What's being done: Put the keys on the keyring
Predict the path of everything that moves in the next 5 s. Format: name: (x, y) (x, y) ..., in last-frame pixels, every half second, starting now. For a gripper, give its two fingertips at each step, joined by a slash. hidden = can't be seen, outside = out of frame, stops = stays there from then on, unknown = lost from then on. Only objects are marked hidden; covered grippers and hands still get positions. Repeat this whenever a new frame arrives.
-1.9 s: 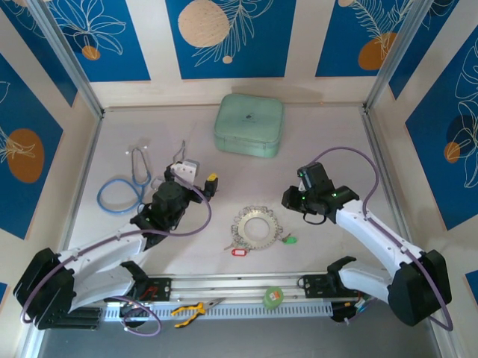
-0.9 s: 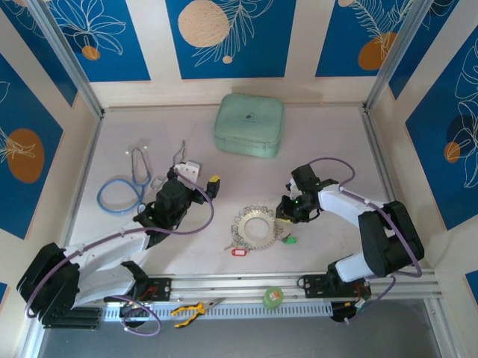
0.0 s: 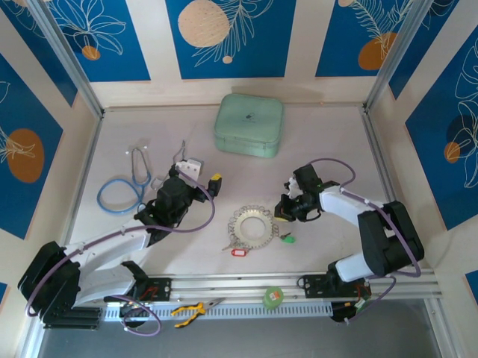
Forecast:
metal keyring disc: (253, 227) (253, 227) (253, 227) (253, 227) (253, 227) (253, 227) (253, 227) (252, 227) (251, 229) (243, 232) (238, 235)
key with green tag: (288, 238) (288, 238) (288, 238) (288, 238) (288, 238) (288, 238) (288, 238) (288, 238) (288, 238) (268, 243) (257, 243)
robot's left gripper: (188, 165)/(215, 174) (188, 165)/(215, 174) (190, 167)/(216, 176) (191, 175)/(215, 185) (197, 176)/(219, 186) (197, 176)/(219, 186) (197, 176)/(219, 186) (197, 177)/(219, 186) (197, 177)/(219, 186) (195, 177)/(215, 187) (213, 191)/(221, 203)
robot's right gripper: (276, 216)/(276, 216) (276, 214)/(280, 215) (273, 200)/(279, 200) (278, 199)/(282, 192) (278, 221)/(279, 214) (277, 223)/(276, 216) (276, 224)/(276, 219) (276, 224)/(276, 221) (275, 224)/(275, 223) (264, 227)/(264, 226) (246, 230)/(246, 229)

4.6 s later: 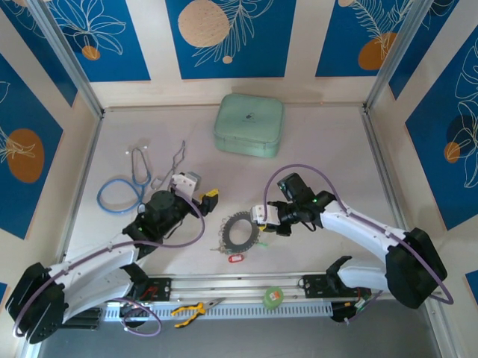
key with red tag: (231, 256) (234, 260) (237, 263) (239, 265) (238, 262) (235, 257) (235, 257) (236, 257) (237, 257) (239, 256) (242, 255)
key with green tag: (264, 245) (256, 243) (248, 241) (243, 240) (241, 241) (238, 244) (238, 246) (238, 247) (238, 247) (240, 246) (242, 245)
robot's left gripper: (195, 178)/(215, 189) (217, 198)/(222, 208) (228, 219)/(229, 227) (232, 224)/(233, 227) (231, 221)/(231, 221) (230, 221)/(230, 221) (232, 222)/(232, 222) (233, 222)/(233, 222) (232, 220)/(233, 225) (224, 218)/(226, 232) (230, 216)/(232, 226)
robot's right gripper: (261, 226)/(261, 226) (244, 230)/(244, 229) (237, 224)/(237, 224) (235, 225)/(235, 225) (244, 211)/(247, 198) (240, 202)/(250, 200) (251, 231)/(253, 218) (241, 225)/(241, 215) (240, 219)/(240, 219) stops

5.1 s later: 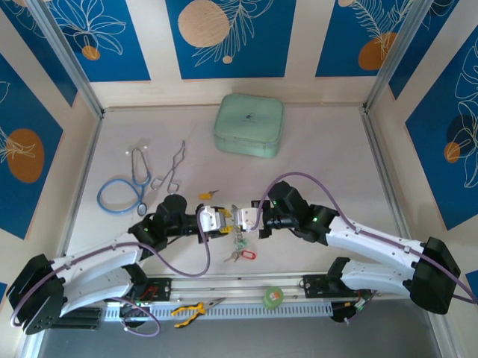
metal keyring disc: (238, 229) (236, 230) (236, 230) (236, 230) (236, 230) (236, 230) (236, 230) (235, 230) (235, 229) (235, 220) (235, 213)
key with red tag: (243, 255) (243, 256) (242, 256) (241, 256) (241, 256) (242, 256) (242, 256) (242, 255) (242, 253) (241, 242) (240, 234)
key with green tag: (242, 245) (245, 244) (245, 245) (243, 245) (242, 245) (242, 245) (240, 244) (237, 242) (236, 241) (238, 233) (239, 226)
robot's left gripper: (231, 217)/(232, 226) (233, 220)/(234, 224) (234, 222)/(234, 222) (234, 221)/(234, 221) (234, 221)/(234, 221) (234, 219)/(235, 222) (233, 219)/(233, 219) (231, 216)/(231, 216) (231, 216)/(231, 216) (230, 206)/(230, 206) (229, 203)/(229, 203)
robot's right gripper: (237, 220)/(237, 220) (237, 222)/(237, 222) (238, 224)/(238, 217) (243, 222)/(243, 214) (239, 221)/(239, 220) (239, 222)/(238, 222) (244, 219)/(247, 206) (240, 241)/(246, 228) (236, 239)/(242, 229) (242, 222)/(242, 220) (243, 218)/(244, 217)

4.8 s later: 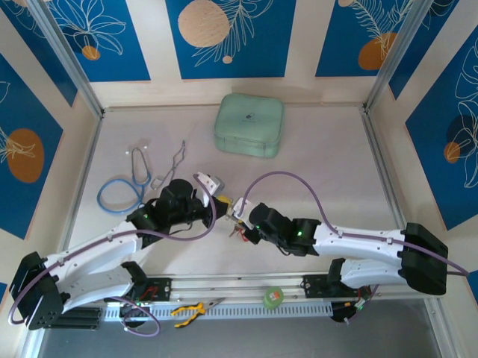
metal keyring disc: (235, 213) (235, 213) (235, 210) (233, 211) (228, 214) (233, 214) (231, 219) (229, 223) (232, 222) (238, 219) (237, 221)
key with red tag: (240, 233) (241, 234) (244, 231) (246, 227) (246, 225) (246, 225) hidden hidden hidden (243, 220) hidden
key with green tag: (239, 226) hidden hidden hidden (244, 213) (238, 210) hidden hidden hidden (232, 213) (231, 213)
robot's left gripper: (230, 203)/(230, 203) (229, 202)/(229, 202) (228, 199)/(228, 199) (225, 202)/(225, 202) (230, 203)/(230, 203) (232, 206)/(232, 206) (232, 210)/(232, 210) (230, 213)/(230, 213) (222, 212)/(229, 198) (212, 184)/(221, 191) (229, 206)/(230, 216)
robot's right gripper: (242, 218)/(243, 216) (244, 218)/(244, 216) (247, 213)/(248, 211) (246, 210)/(247, 208) (255, 205)/(262, 193) (244, 222)/(247, 213) (235, 218)/(238, 209) (233, 215)/(235, 210) (235, 212)/(235, 211) (242, 207)/(242, 207) (239, 211)/(239, 210)

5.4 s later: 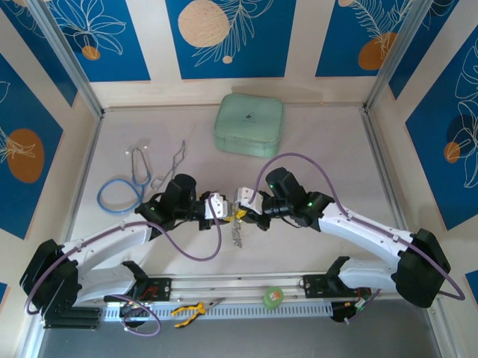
metal keyring disc: (236, 223) (237, 222) (237, 221) (238, 222) (237, 223) (230, 222) (221, 220) (212, 218) (195, 219) stops
key with green tag: (231, 216) (232, 217) (232, 217) (232, 219) (232, 220) (224, 220) (214, 220) (204, 221) (191, 222) hidden hidden
robot's left gripper: (234, 210)/(234, 216) (234, 213)/(234, 213) (234, 211)/(234, 211) (235, 213)/(235, 213) (236, 215)/(236, 216) (235, 215)/(236, 215) (234, 212)/(234, 212) (210, 207)/(210, 207) (188, 208)/(188, 208) stops
robot's right gripper: (238, 214)/(238, 214) (241, 216)/(243, 206) (243, 216)/(244, 208) (239, 214)/(240, 211) (239, 214)/(239, 214) (237, 214)/(238, 214) (246, 205)/(249, 197) (237, 183)/(241, 178) (206, 183)/(214, 180) (211, 190)/(218, 189) (212, 192)/(217, 192)

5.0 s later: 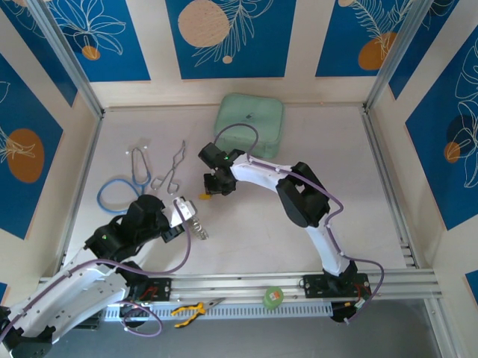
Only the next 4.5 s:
metal keyring disc: (194, 222) (195, 221) (196, 221) (206, 221) (224, 223) (232, 226) stops
key with green tag: hidden hidden hidden hidden (216, 226) (225, 226) (226, 226) (226, 226) (225, 226) (222, 227)
key with yellow tag: (208, 195) (207, 195) (210, 197) (226, 202) (245, 206) (241, 210) (235, 212) stops
robot's left gripper: (186, 211)/(186, 211) (187, 210)/(187, 210) (187, 210)/(187, 210) (195, 211)/(195, 211) (221, 211)/(221, 211) (230, 216)/(230, 216) stops
robot's right gripper: (212, 192)/(218, 191) (210, 192)/(214, 191) (212, 193)/(212, 193) (229, 189)/(230, 189) (245, 200)/(246, 200) (240, 208)/(240, 207) (235, 212)/(235, 211) (233, 211)/(233, 211) (237, 211)/(237, 211) (236, 212)/(238, 209)

